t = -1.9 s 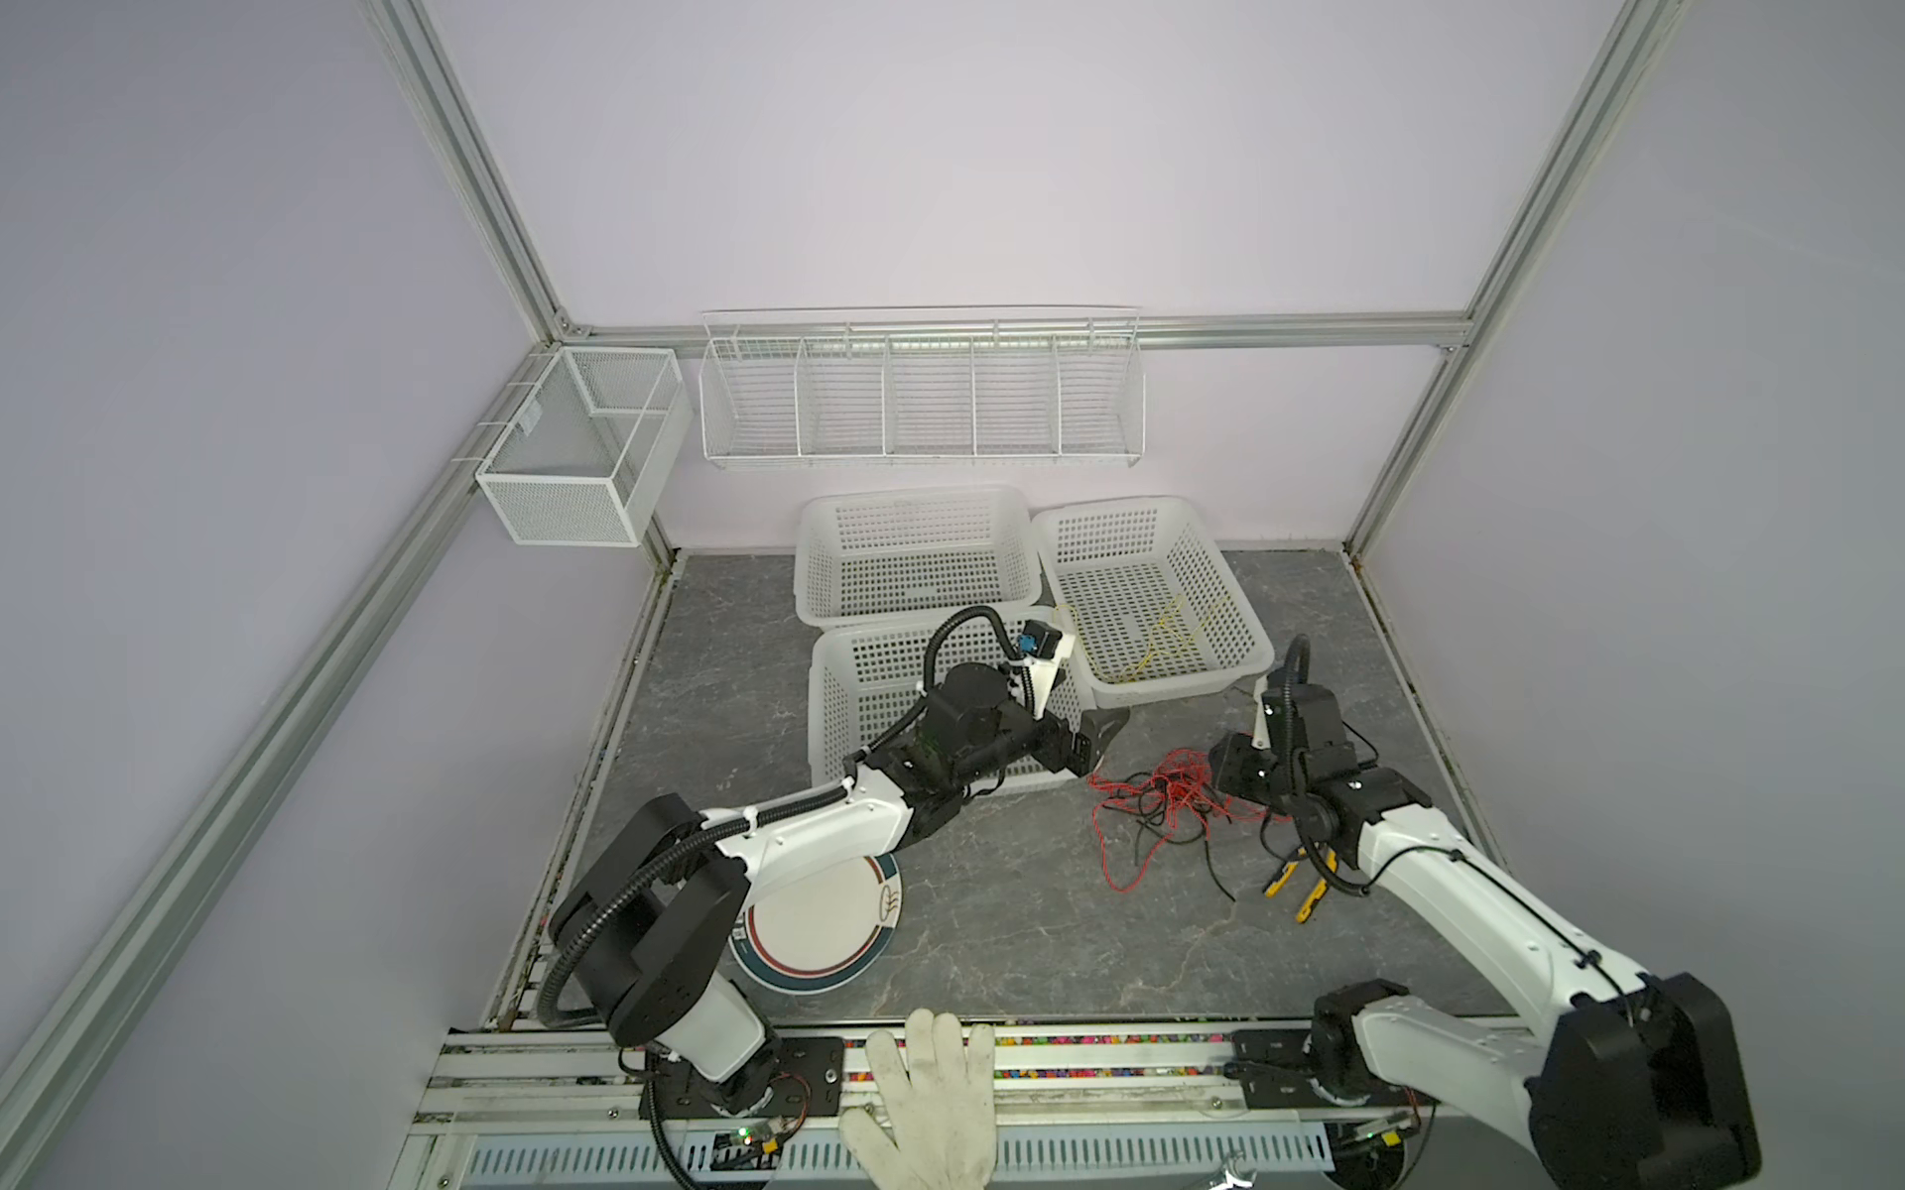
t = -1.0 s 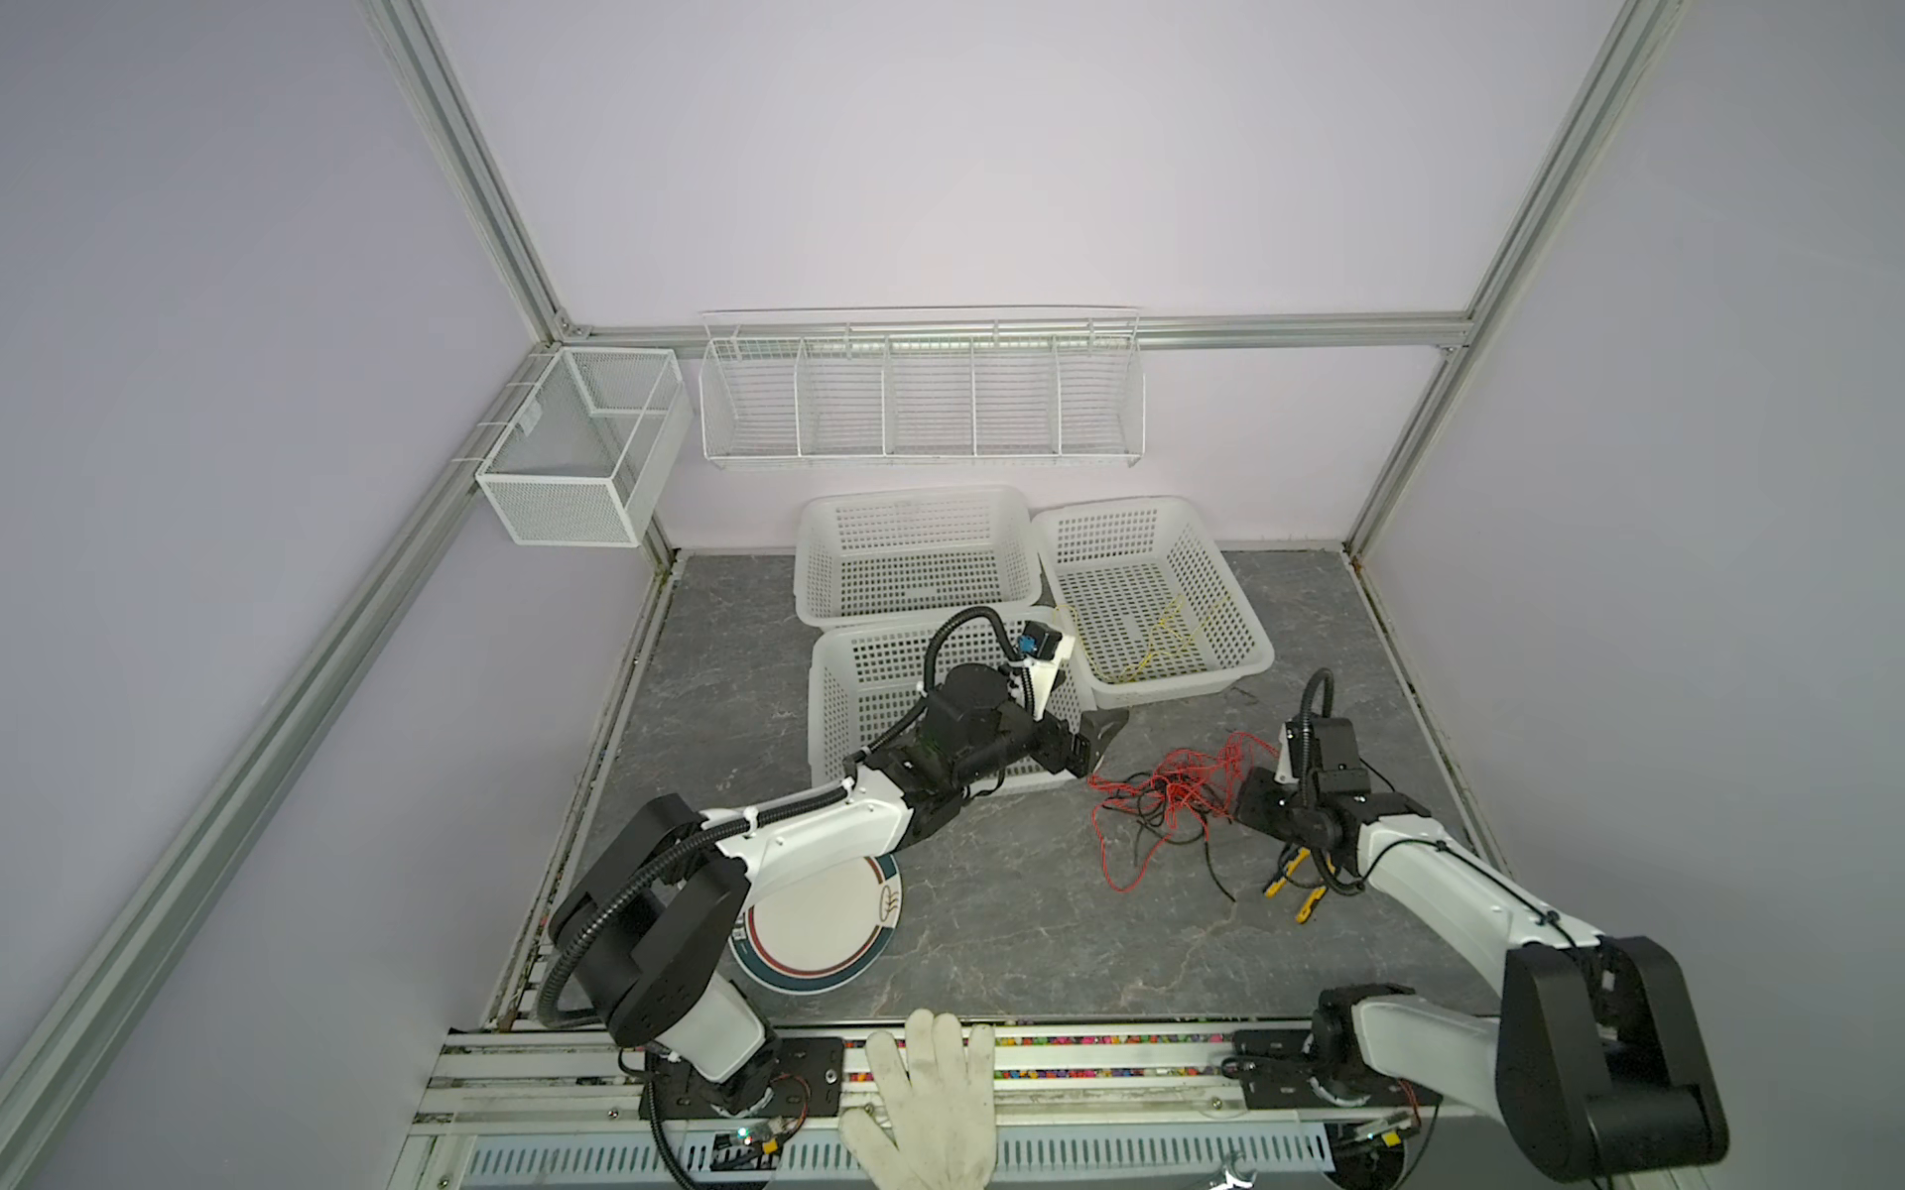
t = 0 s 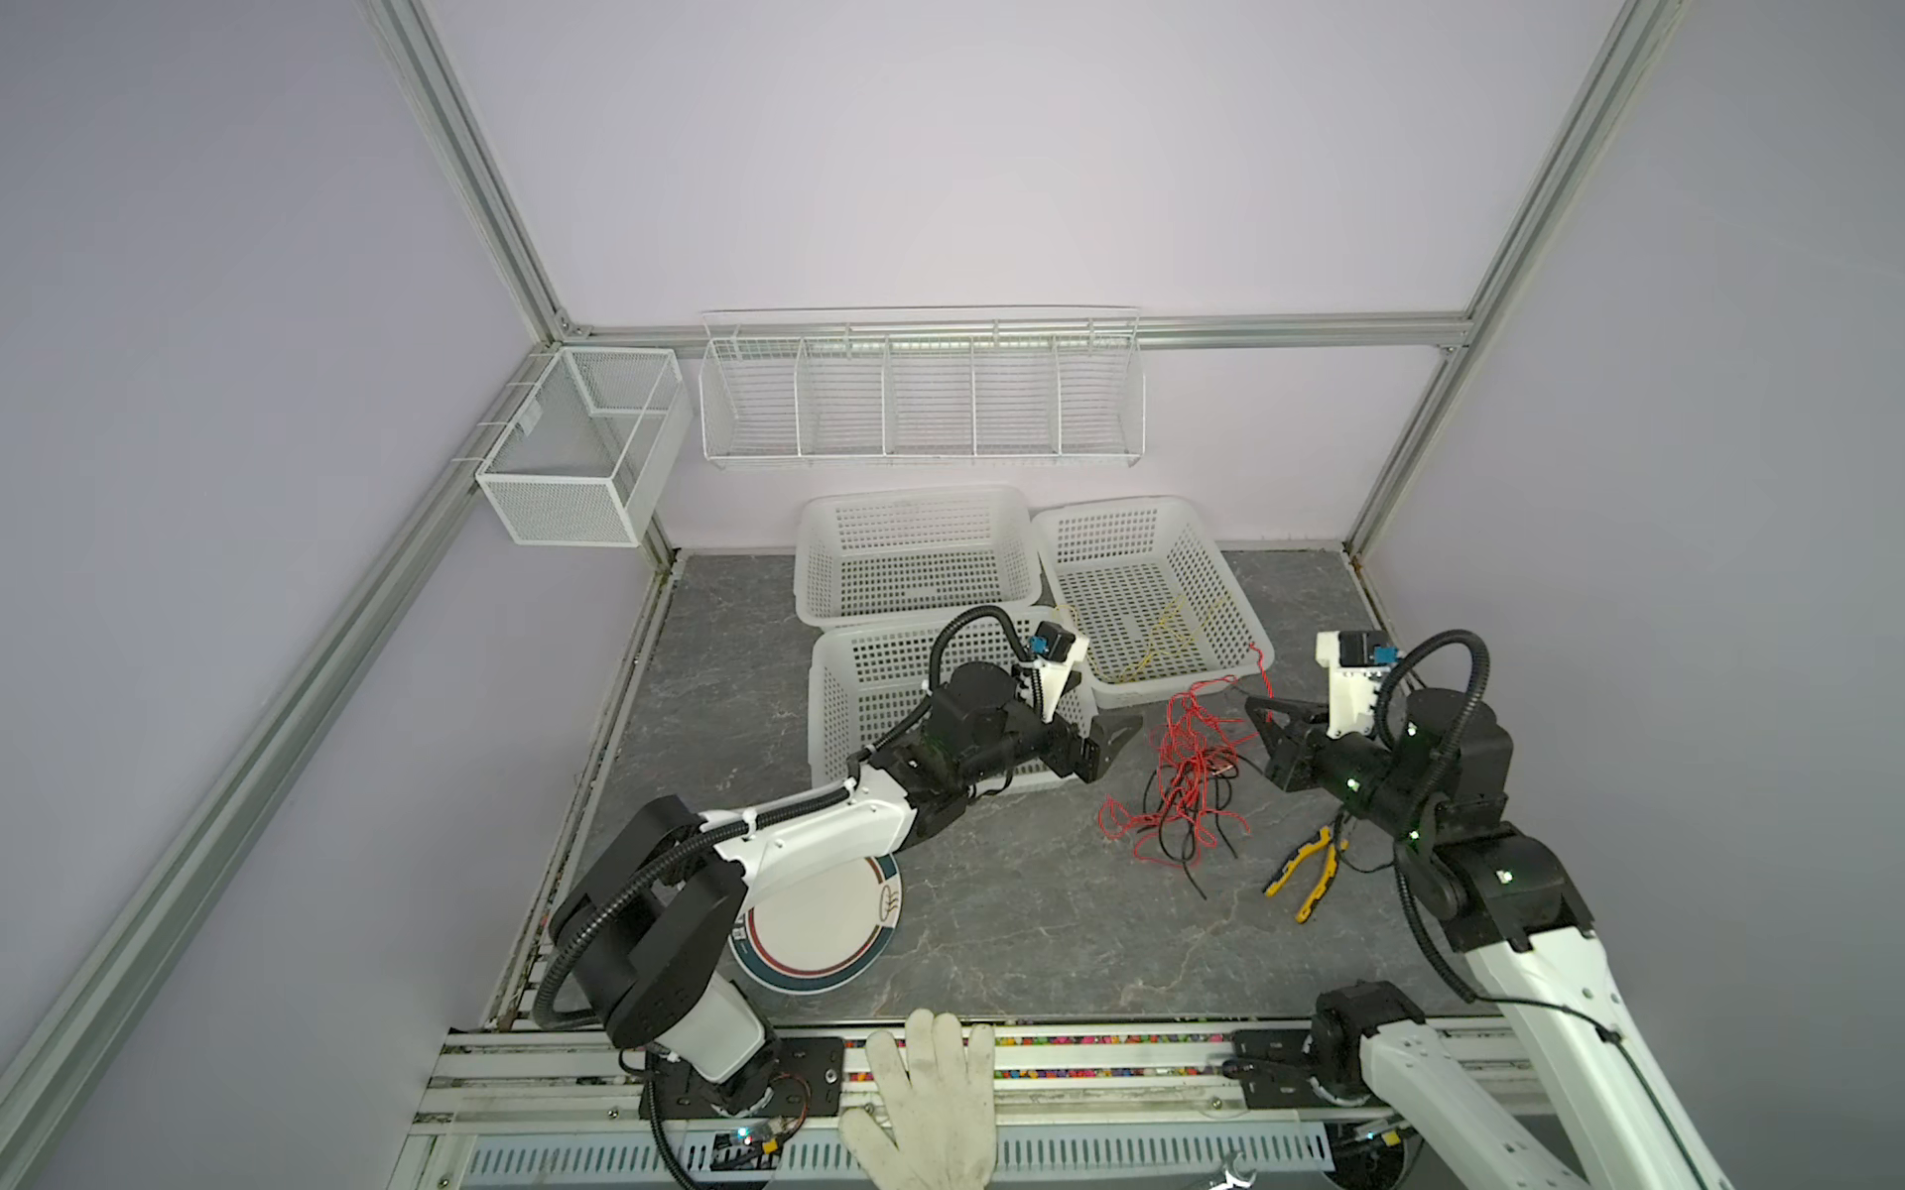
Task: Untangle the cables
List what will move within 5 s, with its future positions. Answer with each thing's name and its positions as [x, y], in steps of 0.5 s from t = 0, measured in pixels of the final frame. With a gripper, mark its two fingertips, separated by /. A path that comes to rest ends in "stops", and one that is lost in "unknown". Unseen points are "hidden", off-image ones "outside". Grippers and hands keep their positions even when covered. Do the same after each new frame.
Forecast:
red cable bundle: [1191, 771] [1186, 773] [1183, 780] [1179, 775] [1157, 776] [1149, 775] stops
black cable: [1191, 809] [1186, 816] [1185, 822] [1180, 822] [1154, 806] [1150, 804] [1141, 789] [1149, 797] stops
robot's left gripper: [1083, 679]/[1139, 722] [1129, 693]/[1181, 737] [1144, 697]/[1183, 725] [1168, 723]/[1171, 725] [1167, 728]/[1169, 730] [1172, 727]/[1173, 729] [1176, 727]/[1177, 729] [1152, 735]/[1154, 737] [1119, 721]/[1121, 722] [1132, 701]/[1134, 702] [1151, 709]/[1153, 711]
robot's right gripper: [1248, 702]/[1251, 702] [1231, 709]/[1233, 709] [1227, 711]/[1230, 711] [1222, 712]/[1226, 712] [1216, 734]/[1264, 736] [1170, 741]/[1232, 739] [1160, 723]/[1219, 728] [1171, 743]/[1225, 750] [1167, 742]/[1224, 752] [1152, 746]/[1209, 749] [1179, 732]/[1234, 727]

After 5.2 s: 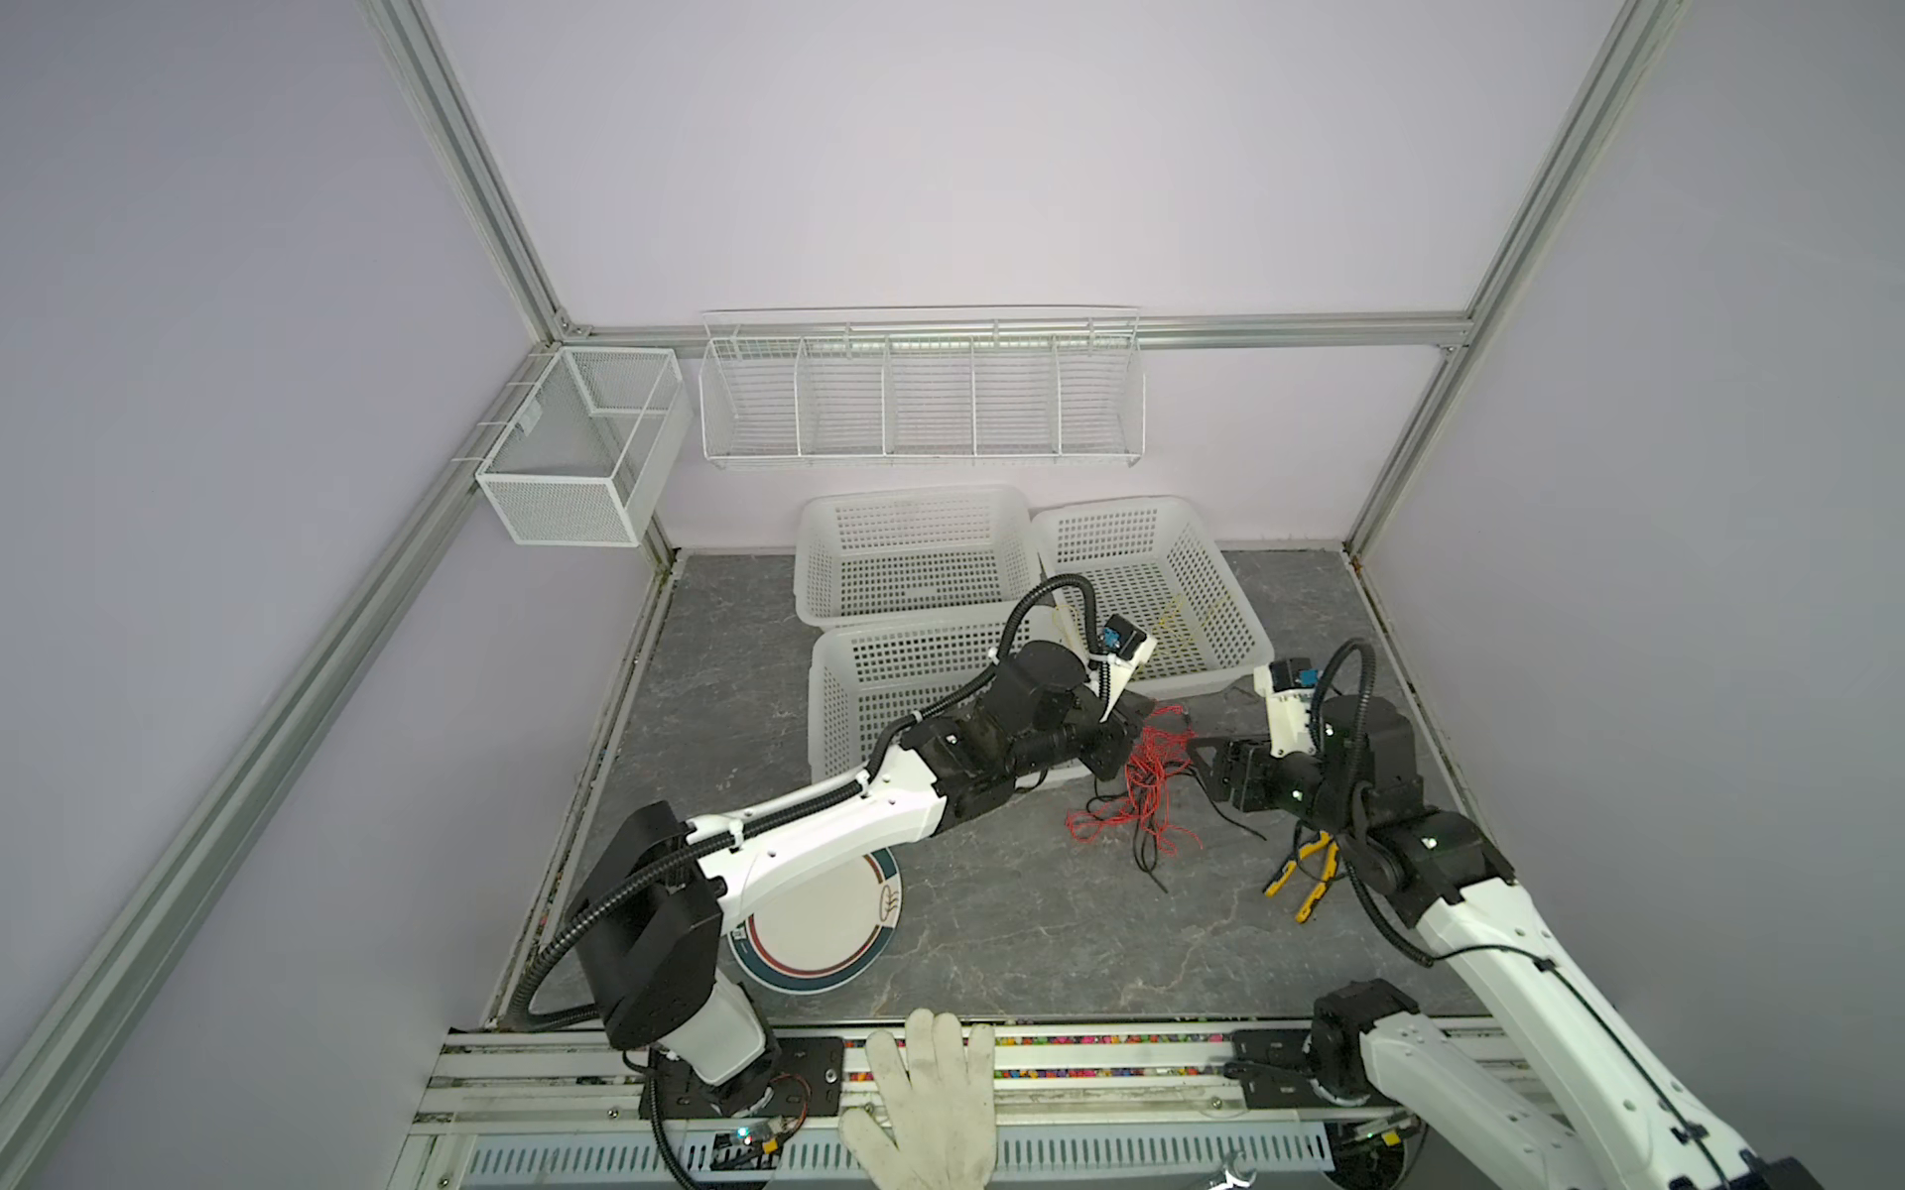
red cable bundle: [1140, 776] [1138, 766] [1136, 755] [1134, 744] [1128, 744] [1135, 740] [1158, 745] [1200, 766] [1204, 782] [1192, 796] [1179, 809]
black cable: [1143, 806] [1140, 798] [1137, 790] [1134, 782] [1134, 782] [1140, 777] [1167, 779] [1223, 790] [1252, 768] [1239, 763] [1217, 765]
robot's left gripper: [1148, 704]/[1150, 706] [1144, 671]/[1146, 673] [1144, 667]/[1147, 669] [1132, 656]/[1134, 657] [1128, 657]/[1130, 659] [1127, 657]/[1129, 659] [1127, 656]/[1129, 658] [1151, 694]/[1153, 696] [1130, 719]/[1132, 720] [1121, 720]/[1134, 730] [1129, 677]/[1175, 722]
robot's right gripper: [1189, 745]/[1239, 742] [1214, 778]/[1255, 781] [1193, 789]/[1231, 790] [1176, 771]/[1209, 771] [1148, 769]/[1177, 765] [1131, 760]/[1146, 759] [1201, 764]/[1203, 764] [1271, 750]/[1274, 750] [1303, 690]/[1306, 690] [1289, 654]/[1292, 653] [1258, 651]/[1261, 650]

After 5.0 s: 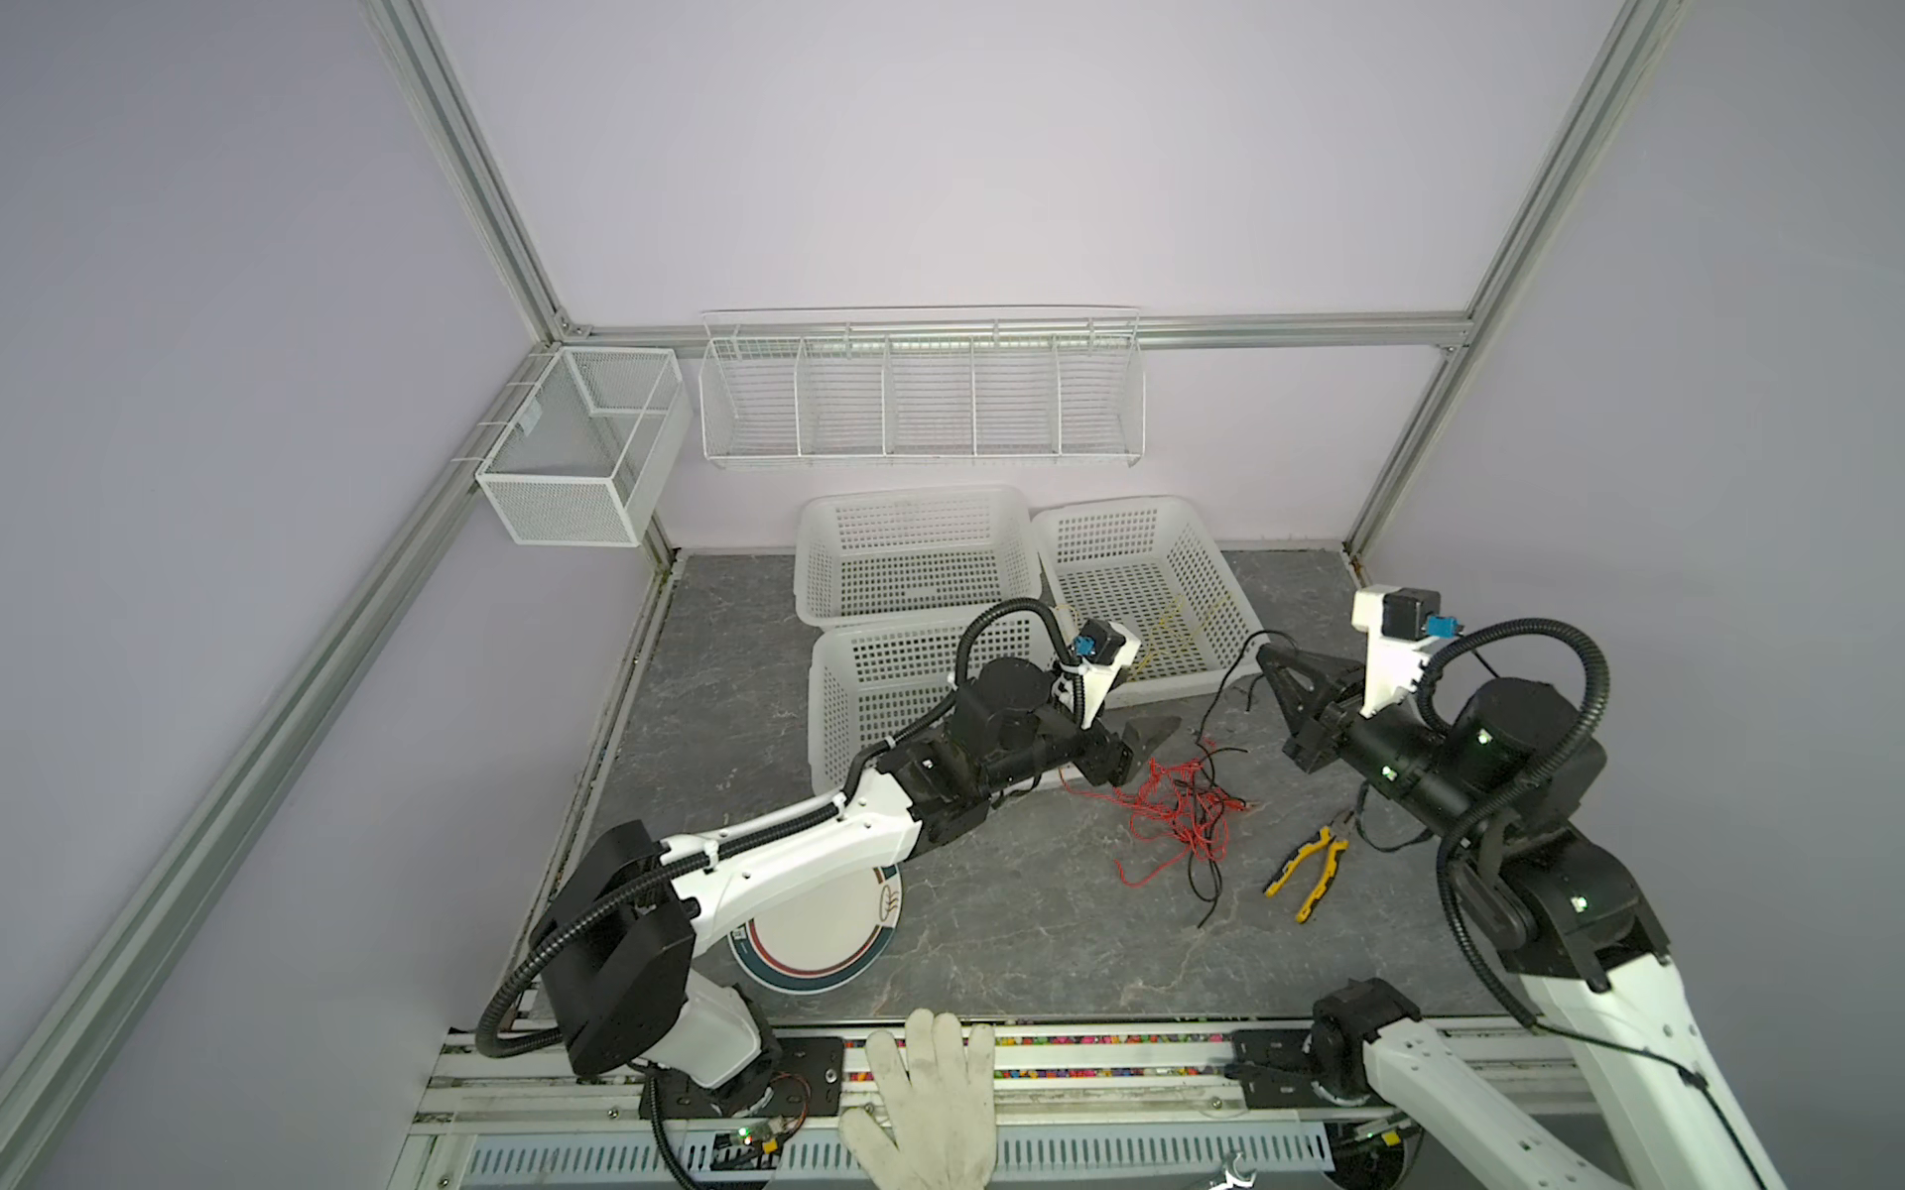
red cable bundle: [1179, 809] [1179, 809] [1177, 807] [1163, 781] [1141, 777] [1125, 790] [1137, 771] [1168, 765] [1211, 759] stops
black cable: [1217, 765] [1214, 765] [1216, 761] [1225, 723] [1223, 704] [1221, 709] [1253, 696] [1272, 676] [1295, 652] [1247, 627] [1155, 592]
black cable: [1202, 815] [1202, 815] [1202, 813] [1199, 789] [1180, 780] [1164, 785] [1194, 771] [1215, 773] [1241, 776] [1249, 783] [1256, 785]
robot's left gripper: [1129, 677]/[1175, 722] [1166, 701]/[1203, 746] [1213, 704]/[1215, 706] [1218, 642]/[1220, 644] [1231, 630]/[1233, 632] [1244, 635]/[1246, 637] [1235, 641]/[1237, 642] [1270, 652]/[1271, 653] [1263, 587]/[1265, 589] [1201, 552]/[1204, 554] [1101, 503]/[1104, 505]
robot's right gripper: [1258, 651]/[1261, 650] [1242, 645]/[1245, 644] [1249, 651]/[1255, 649] [1219, 711]/[1270, 707] [1180, 724]/[1228, 720] [1163, 742]/[1203, 733] [1203, 774]/[1256, 766] [1176, 748]/[1219, 747] [1206, 771]/[1248, 778] [1237, 782]/[1245, 784] [1243, 793]/[1248, 794]

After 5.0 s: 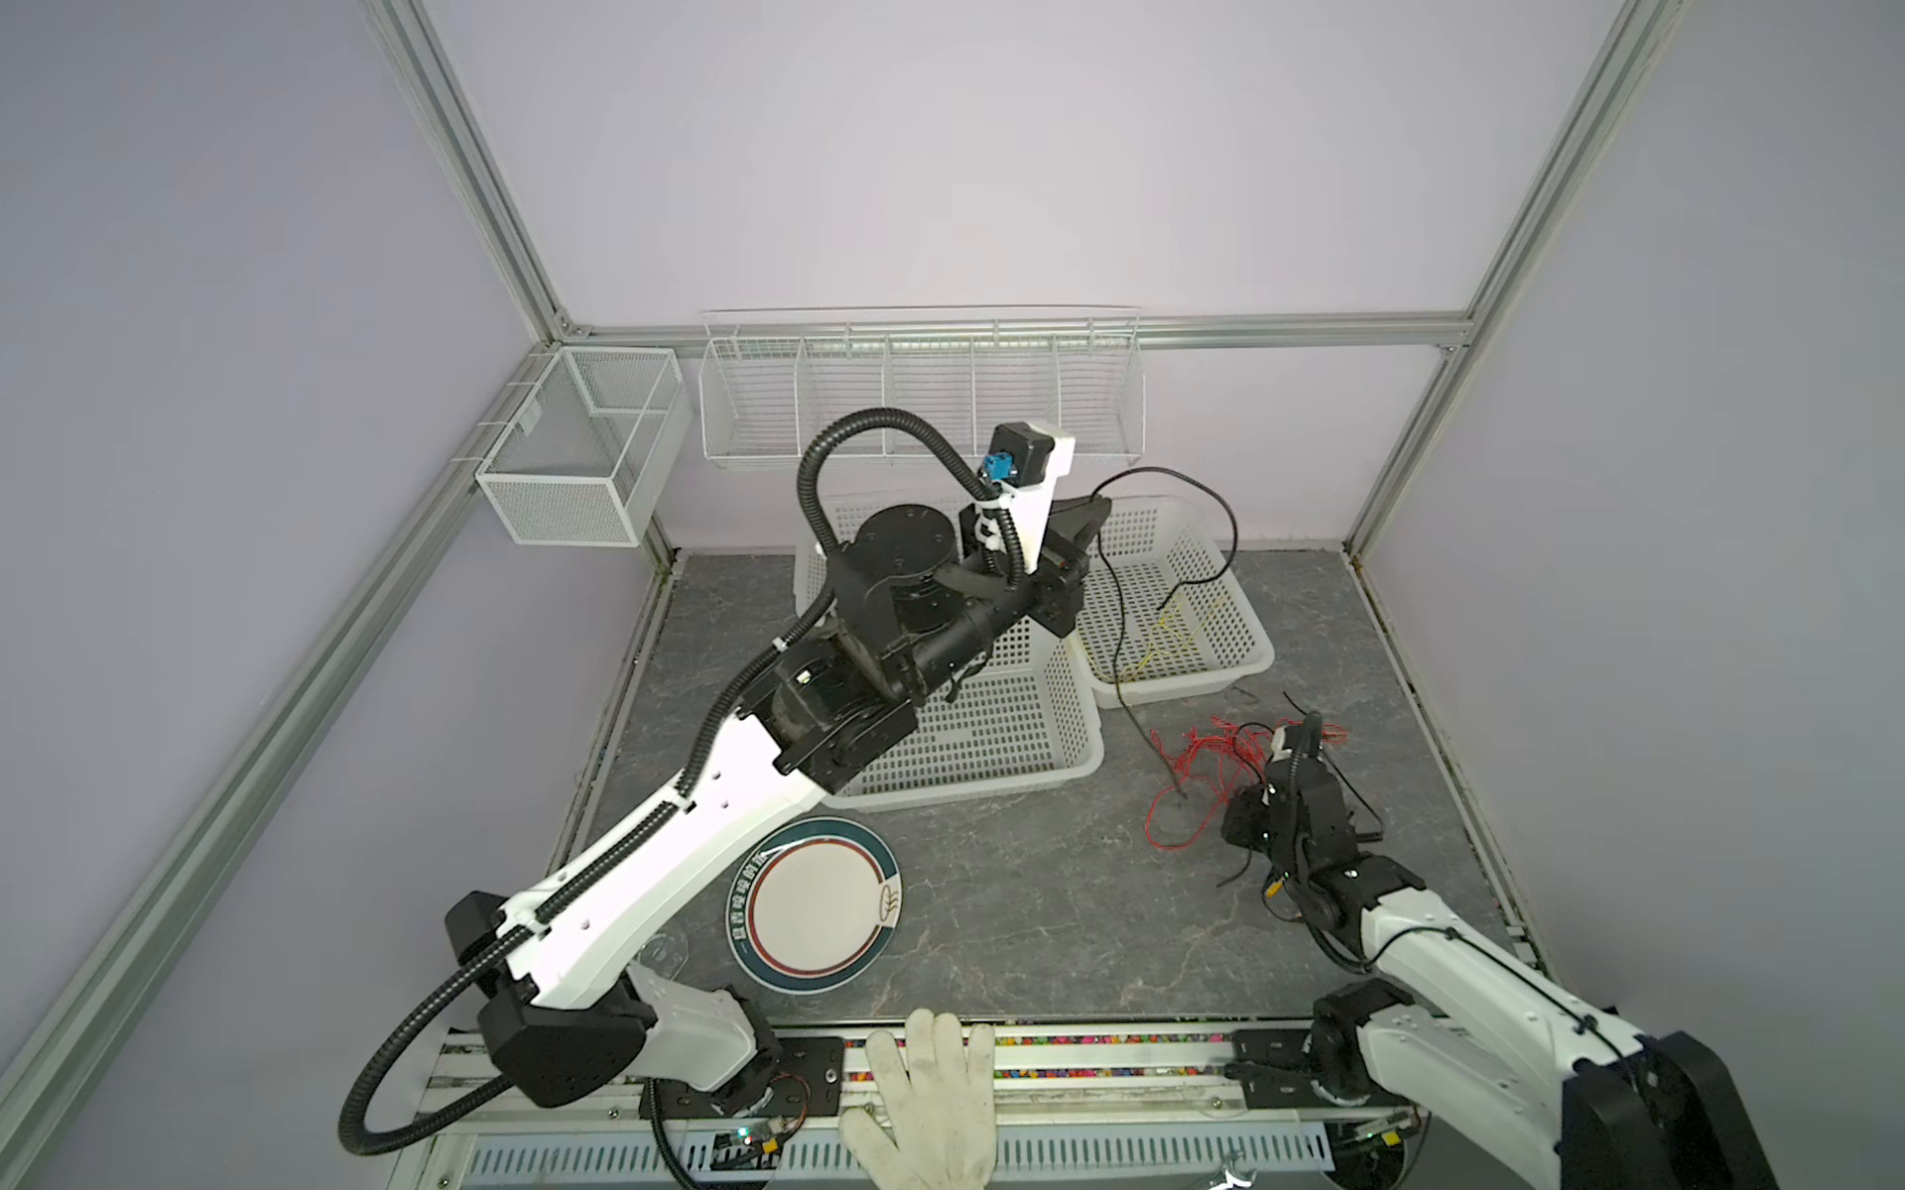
red cable bundle: [1214, 771] [1204, 772] [1191, 773] [1180, 785] [1173, 790] [1170, 789] [1175, 783] stops
black cable: [1155, 592] [1047, 621] [964, 660] [947, 721] [934, 769] [929, 781] [929, 782] [929, 782] [925, 779] [921, 773] [918, 765]
black cable: [1256, 785] [1243, 779] [1226, 771] [1219, 775] [1212, 779] [1205, 788] stops
robot's left gripper: [1101, 503]/[1104, 505] [983, 506]/[987, 507] [920, 562]/[923, 563] [882, 615]/[884, 616] [886, 695]/[888, 696] [862, 686]/[915, 702] [871, 649]/[932, 657] [856, 660]/[919, 663] stops
robot's right gripper: [1243, 793]/[1248, 794] [1239, 786]/[1243, 787] [1216, 778]/[1219, 778] [1210, 786]/[1214, 786] [1198, 791]/[1205, 791] [1180, 767]/[1222, 766] [1119, 785]/[1155, 765] [995, 845]/[1017, 814] [963, 859]/[987, 829] [954, 840]/[974, 819] [959, 831]/[962, 829]

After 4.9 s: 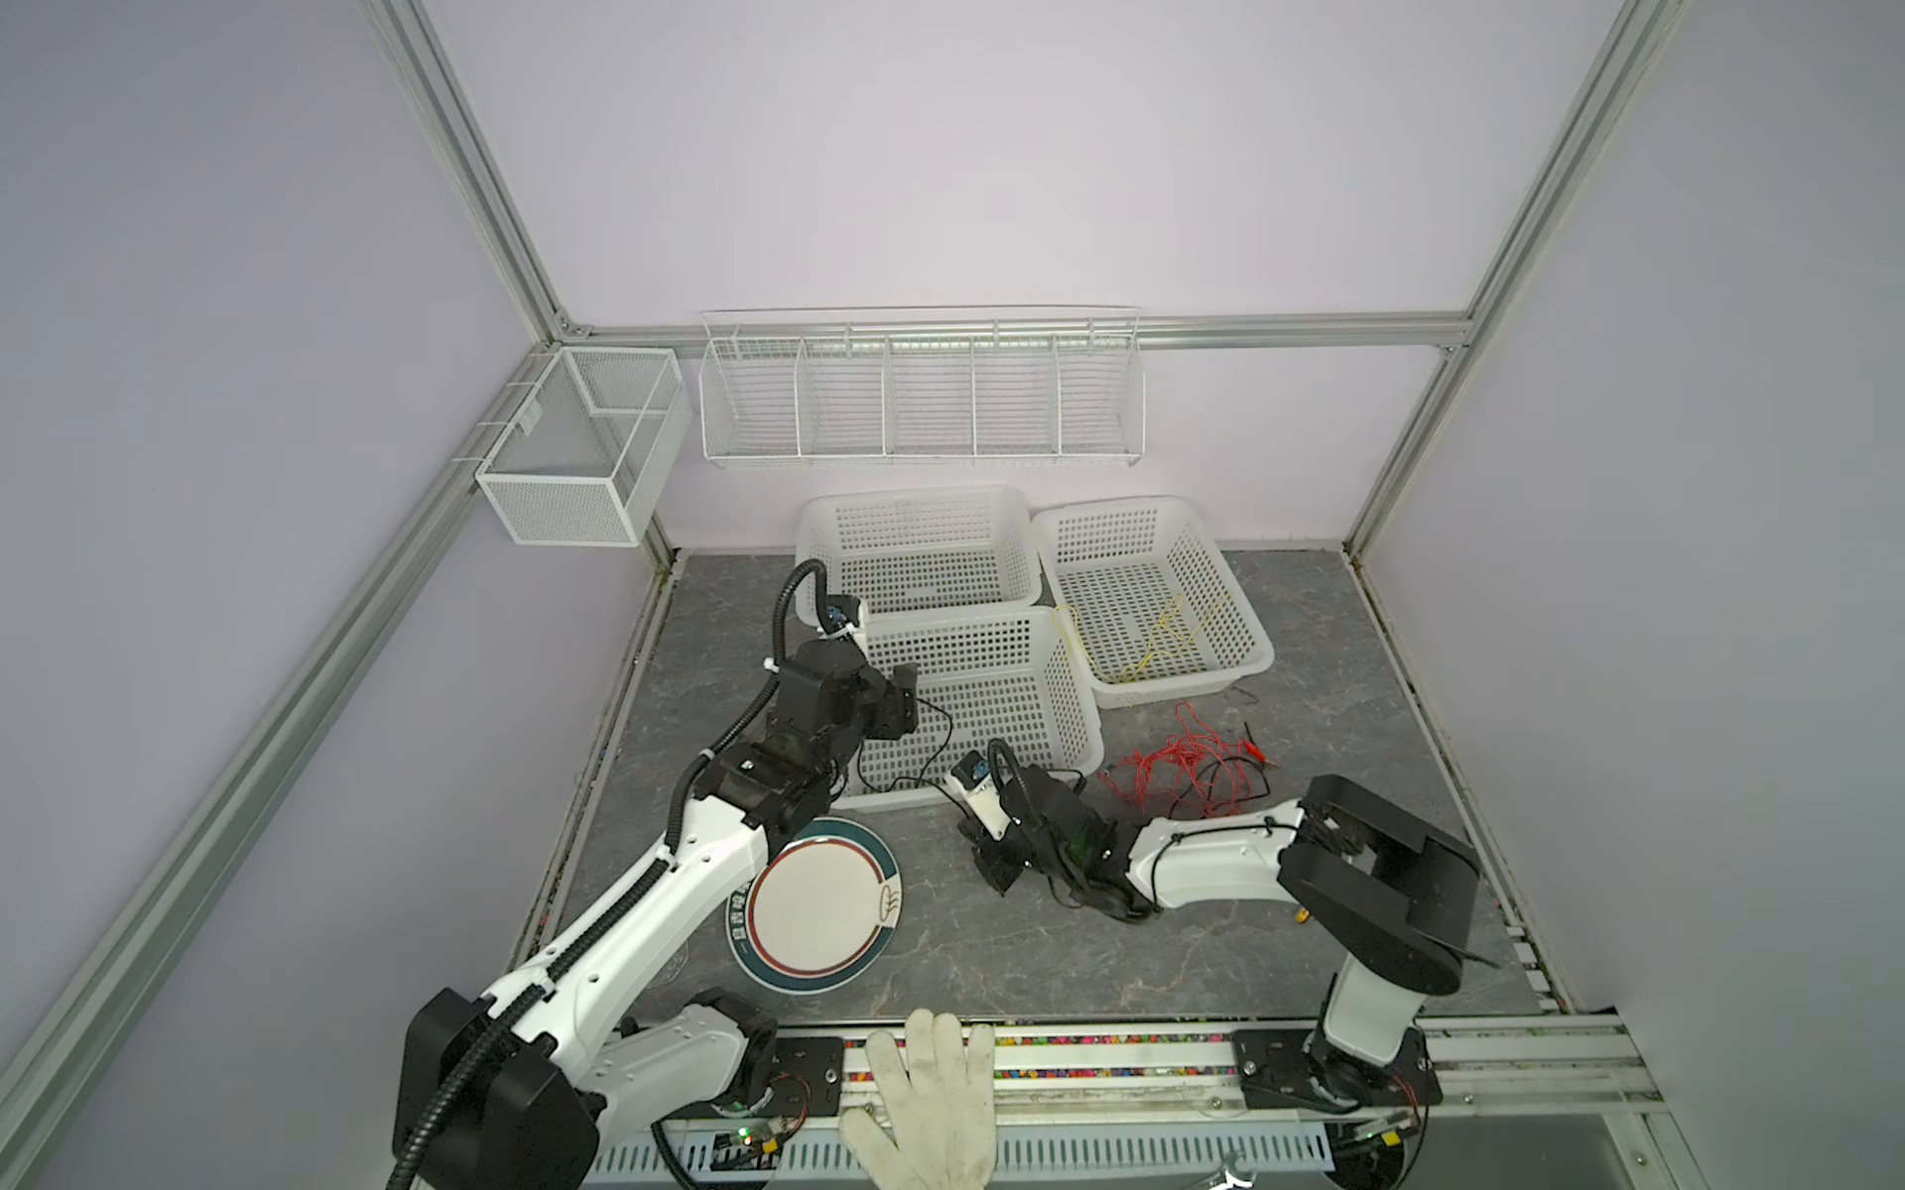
black cable: [917, 768] [925, 753] [933, 739] [942, 740] stops
black cable: [1214, 797] [1214, 797] [1214, 797] [1214, 797] [1214, 797] [1214, 797] [1214, 797] [1217, 783] [1220, 760] [1216, 741] [1181, 741]
robot's left gripper: [848, 668]/[911, 669] [839, 665]/[903, 665] [847, 672]/[910, 680] [886, 676]/[944, 688] [952, 688]/[1007, 709] [987, 688]/[1039, 712] [1001, 696]/[1051, 720] [1001, 692]/[1052, 716] [1006, 685]/[1055, 708] [1028, 668]/[1074, 695] [1126, 654]/[1168, 698]
robot's right gripper: [959, 828]/[962, 825] [947, 768]/[949, 766] [960, 733]/[964, 730] [983, 727]/[1005, 713] [1061, 714]/[1092, 701] [1207, 748]/[1245, 749] [1260, 772]/[1295, 780] [1249, 785]/[1261, 788] [1243, 742]/[1246, 742] [1265, 712]/[1269, 711] [1225, 704]/[1228, 703]

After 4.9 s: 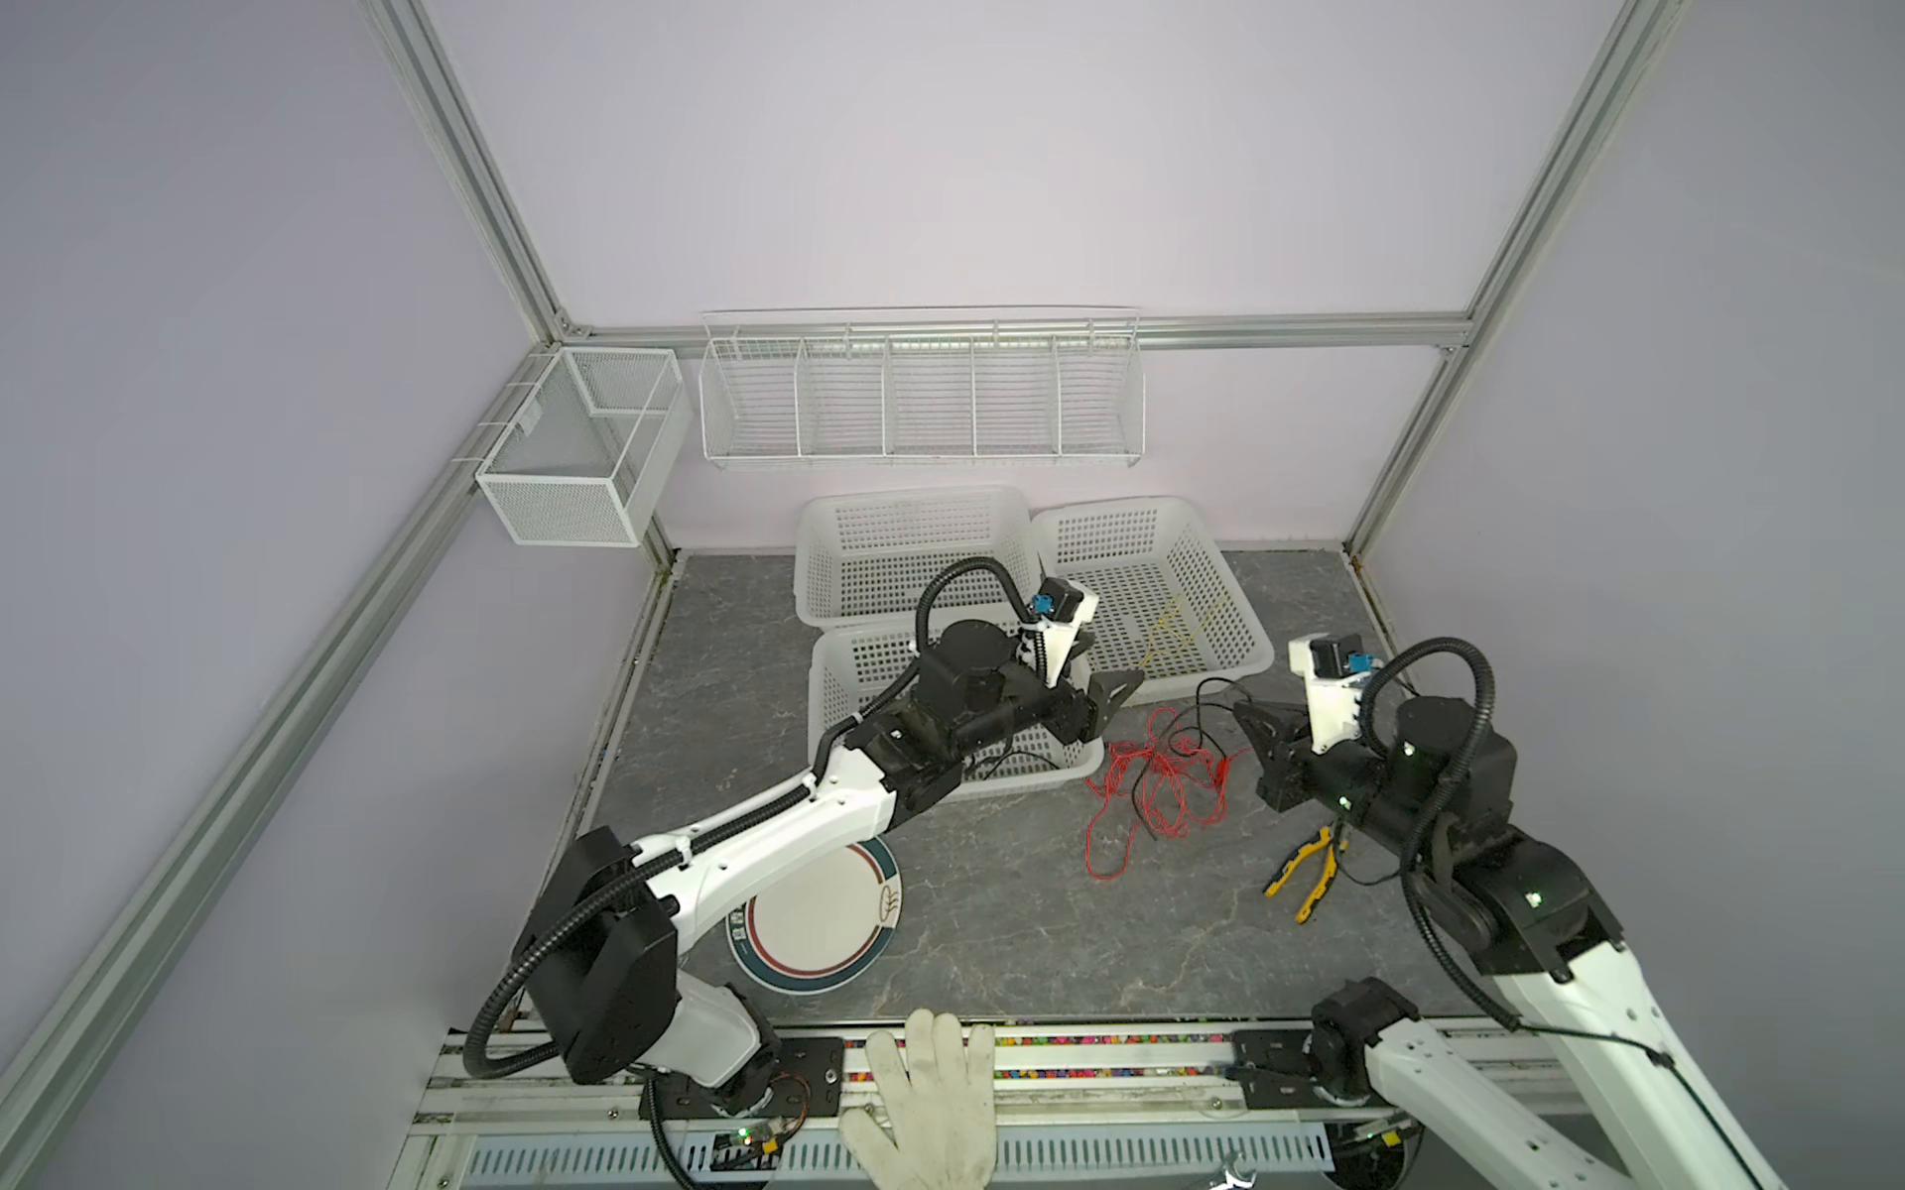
black cable: [1188, 741] [1164, 741] [1155, 744] [1172, 727] [1159, 701] [1144, 674] [1058, 681] [967, 690] [948, 732] [947, 749] [947, 750]
robot's left gripper: [1096, 641]/[1140, 677] [1164, 670]/[1203, 723] [1180, 680]/[1190, 692] [1178, 679]/[1179, 681] [1152, 640]/[1154, 642] [1133, 620]/[1135, 623] [1018, 565]/[1021, 566] [935, 619]/[937, 620] [933, 672]/[937, 673] [918, 679]/[970, 691] [933, 678]/[987, 694]
robot's right gripper: [1235, 707]/[1239, 706] [1207, 704]/[1210, 703] [1192, 719]/[1195, 718] [1196, 714]/[1219, 705] [1166, 730]/[1206, 720] [1152, 728]/[1202, 718] [1157, 723]/[1219, 715] [1151, 727]/[1211, 719] [1149, 748]/[1203, 741] [1093, 793]/[1137, 771] [1058, 862]/[1100, 832]

